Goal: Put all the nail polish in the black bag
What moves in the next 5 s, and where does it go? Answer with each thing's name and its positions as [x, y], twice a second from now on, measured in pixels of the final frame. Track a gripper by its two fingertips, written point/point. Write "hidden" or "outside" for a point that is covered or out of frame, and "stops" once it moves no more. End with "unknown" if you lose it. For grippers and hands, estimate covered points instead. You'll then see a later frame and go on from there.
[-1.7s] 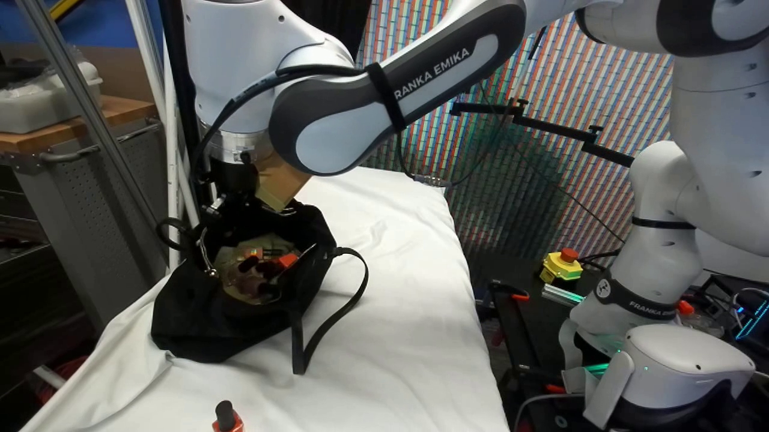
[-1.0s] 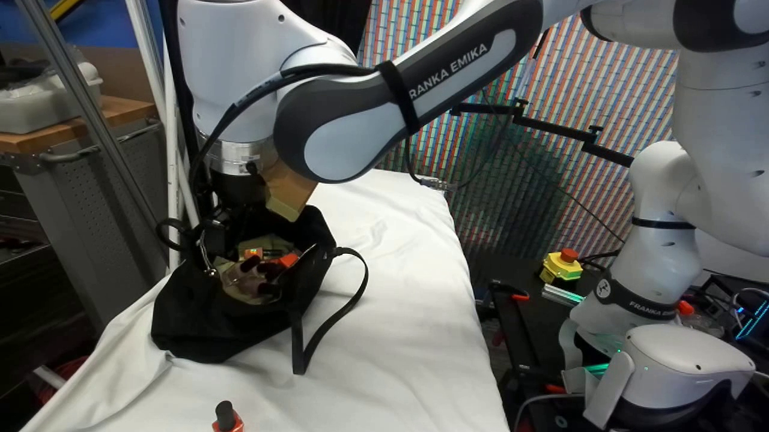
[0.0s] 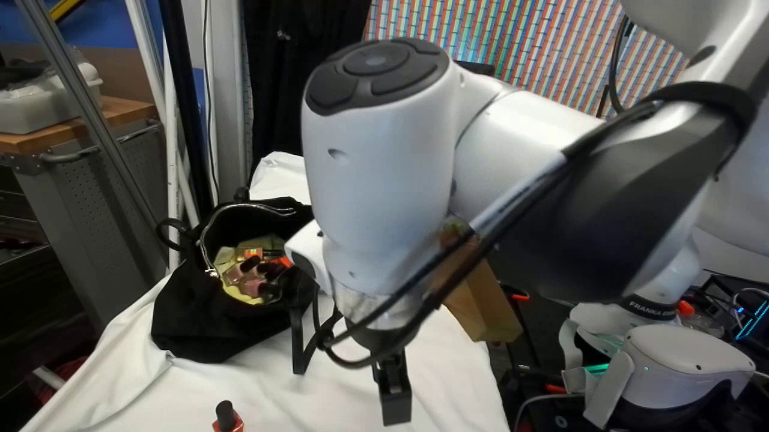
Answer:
gripper: [376, 328]/[387, 397] [426, 416]/outside outside outside outside outside outside outside outside outside outside

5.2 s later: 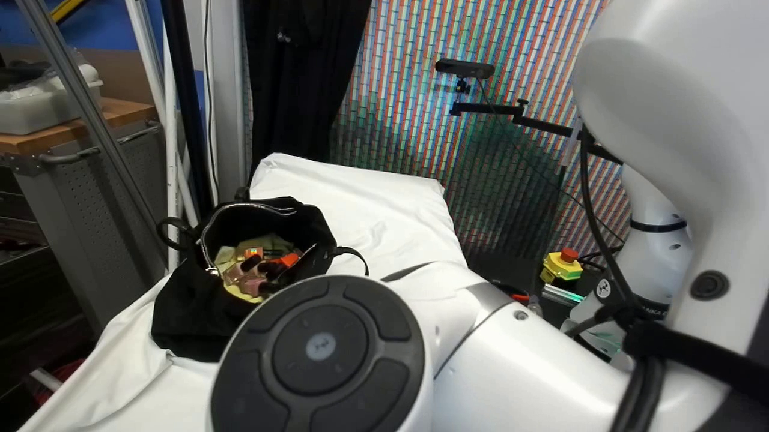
gripper: outside outside [269, 363]/[264, 393] [256, 280]/[247, 302] [247, 238]/[238, 256] [240, 238]/[230, 254] [235, 235]/[219, 261] [238, 229]/[214, 267] [250, 240]/[225, 282] [290, 262]/[268, 312] [337, 321]/[333, 387]

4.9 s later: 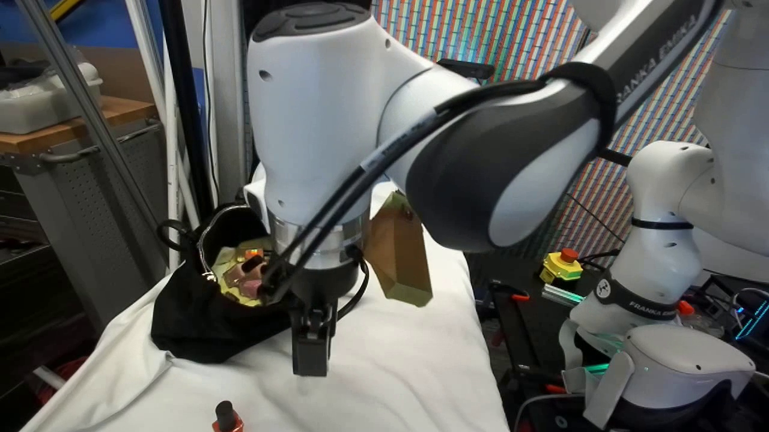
red nail polish bottle with black cap: [227, 421] [227, 421] hidden [227, 421] [227, 421] hidden hidden hidden hidden hidden [234, 407]
gripper: [327, 302]/[317, 362] [353, 365]/outside [325, 402]/outside [284, 393]/outside [267, 381]/outside [263, 386]/outside [259, 398]/outside [255, 399]/outside [245, 415]/outside [244, 420]/outside [248, 408]/outside

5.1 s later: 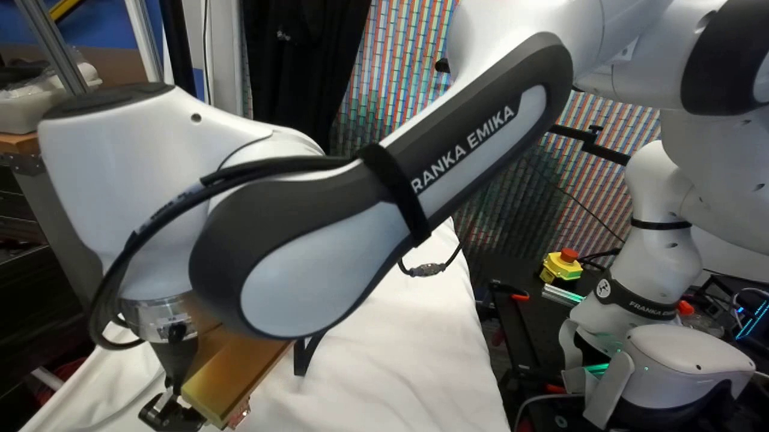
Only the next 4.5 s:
red nail polish bottle with black cap: [234, 407] [218, 330] [227, 260] [250, 224] [263, 218] [269, 233] [272, 258] stops
gripper: [244, 395]/[219, 423] [228, 326]/[202, 348] [236, 261]/[213, 276] [257, 222]/[240, 234] [270, 218]/[255, 229] [276, 223]/[257, 238] [281, 220]/[248, 247] [297, 236]/[278, 271] [369, 229]/[370, 270] [444, 198]/[463, 239]

